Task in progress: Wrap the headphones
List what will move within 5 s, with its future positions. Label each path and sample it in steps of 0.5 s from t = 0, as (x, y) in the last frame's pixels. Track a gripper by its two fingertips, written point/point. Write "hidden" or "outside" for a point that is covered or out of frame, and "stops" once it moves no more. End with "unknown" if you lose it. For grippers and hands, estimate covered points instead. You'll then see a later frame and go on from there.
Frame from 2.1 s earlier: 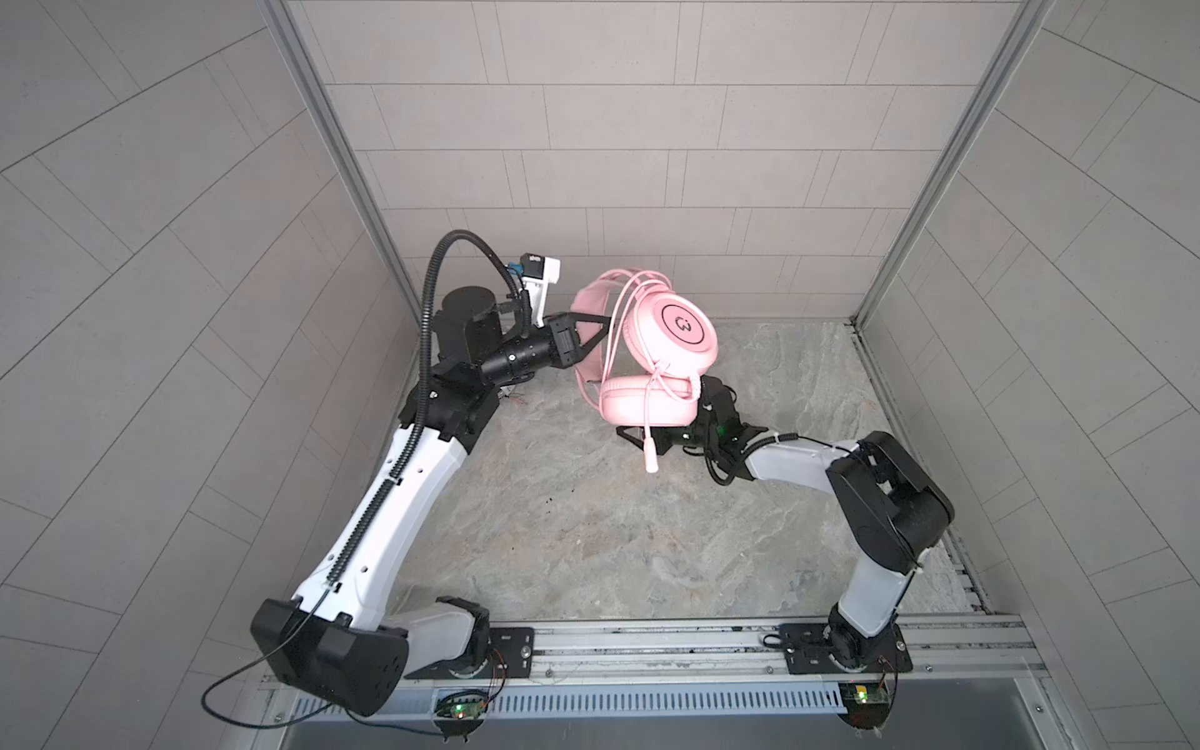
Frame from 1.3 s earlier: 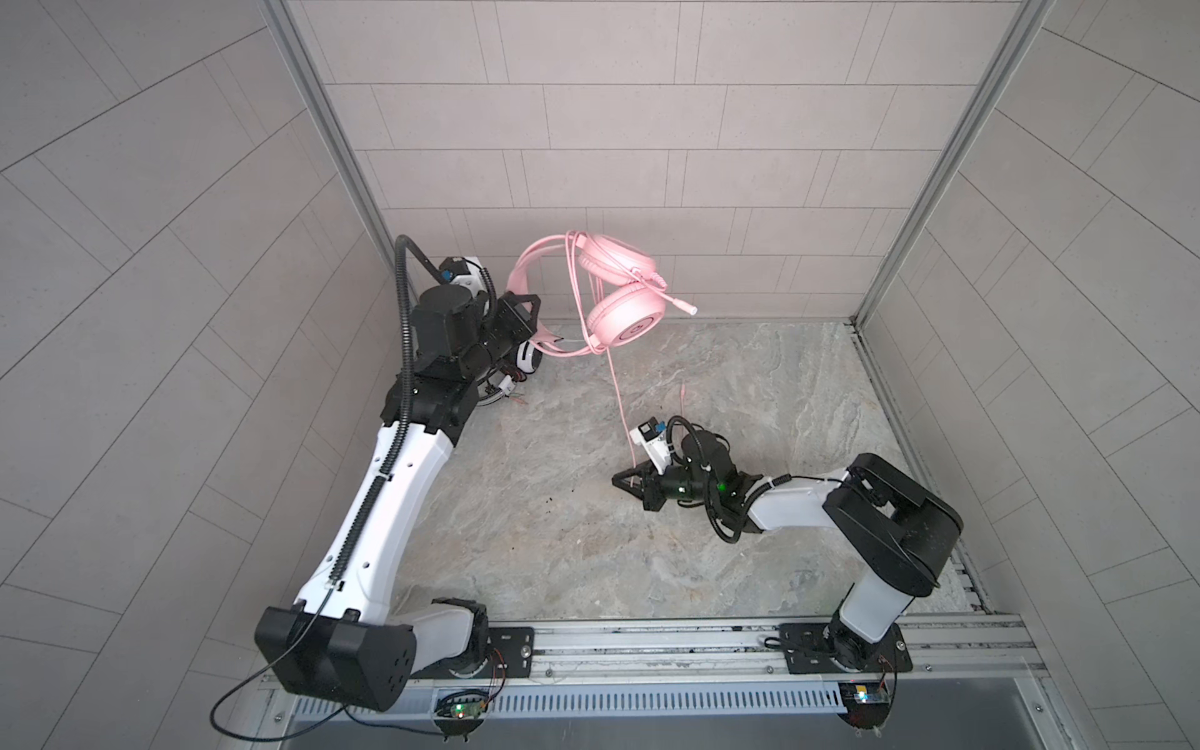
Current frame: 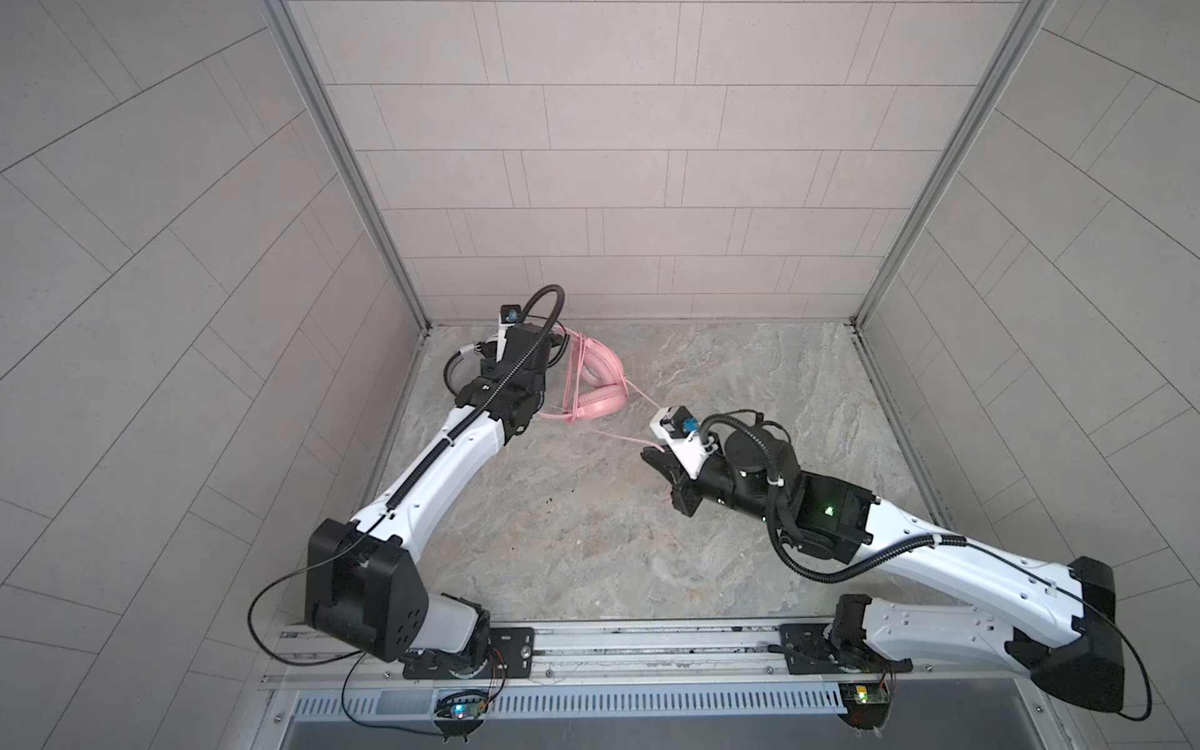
pink headphones: (578, 379) (605, 419) (632, 460) (646, 478) (659, 474) (666, 457) (653, 412) (632, 352) (590, 309) (559, 319) (559, 341)
left gripper: (532, 367)/(527, 371) (566, 390)/(560, 395) (600, 413)/(593, 418) (618, 421)/(610, 426) (632, 412)/(624, 418) (637, 397)/(630, 402) (619, 363)/(612, 369) (593, 319)/(585, 324) (530, 311)/(524, 317) (490, 323)/(485, 328) (494, 341)/(489, 347)
right gripper: (641, 452)/(645, 456) (666, 435)/(670, 437) (691, 418)/(695, 418) (698, 417)/(702, 417) (693, 418)/(697, 420) (665, 406)/(667, 409) (650, 411)/(652, 415) (654, 431)/(656, 435) (653, 445)/(655, 449) (633, 489)/(636, 492) (601, 536)/(603, 540)

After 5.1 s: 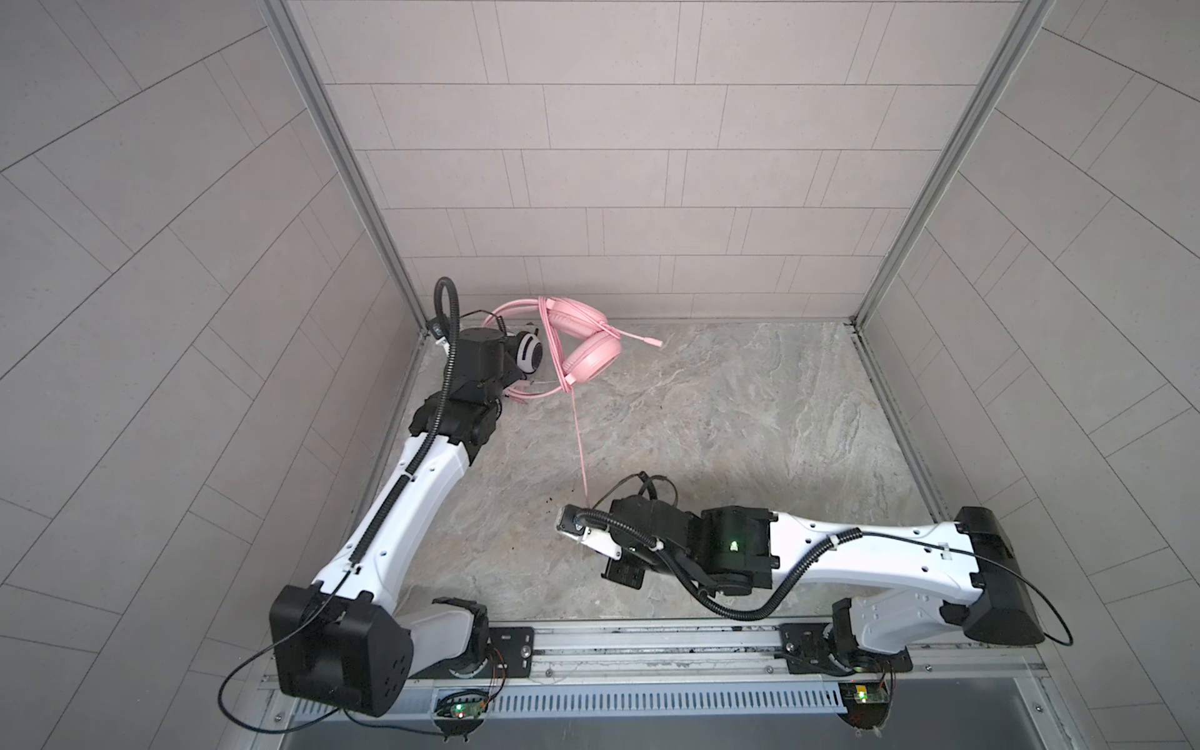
pink headphones: (561, 345) (583, 379) (618, 428) (634, 442) (641, 426) (640, 425) (640, 405) (633, 390) (640, 388) (650, 384) (652, 384)
left gripper: (497, 345)/(491, 351) (527, 364)/(521, 370) (576, 391)/(570, 397) (593, 393)/(585, 399) (603, 377)/(595, 383) (607, 378)/(600, 384) (600, 375)/(593, 381) (578, 379)/(573, 384) (594, 382)/(589, 387) (609, 381)/(602, 384) (612, 381)/(602, 382)
right gripper: (594, 546)/(596, 549) (613, 512)/(616, 515) (652, 453)/(655, 456) (679, 413)/(683, 413) (682, 405)/(686, 406) (679, 398)/(683, 399) (684, 426)/(691, 420) (701, 439)/(722, 423) (716, 447)/(739, 434) (727, 448)/(751, 436) (740, 442)/(766, 433)

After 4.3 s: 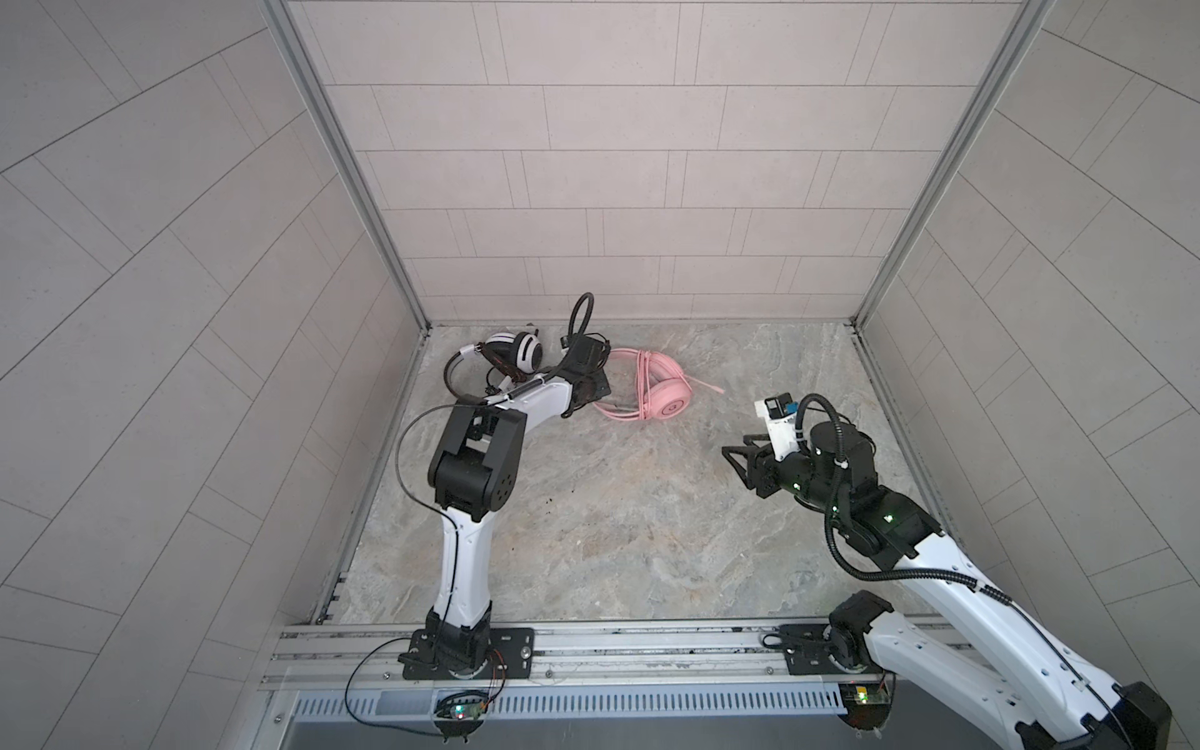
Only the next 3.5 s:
left gripper: (607, 381)/(602, 384) (611, 381)/(602, 383) (614, 381)/(602, 382) (611, 379)/(589, 375) (532, 419)/(483, 416) (491, 440)/(434, 451) (487, 443)/(425, 458) (501, 435)/(435, 447)
right gripper: (722, 450)/(744, 437) (735, 445)/(760, 434) (748, 439)/(776, 431) (776, 422)/(818, 418) (790, 423)/(861, 434) (784, 425)/(860, 436) stops

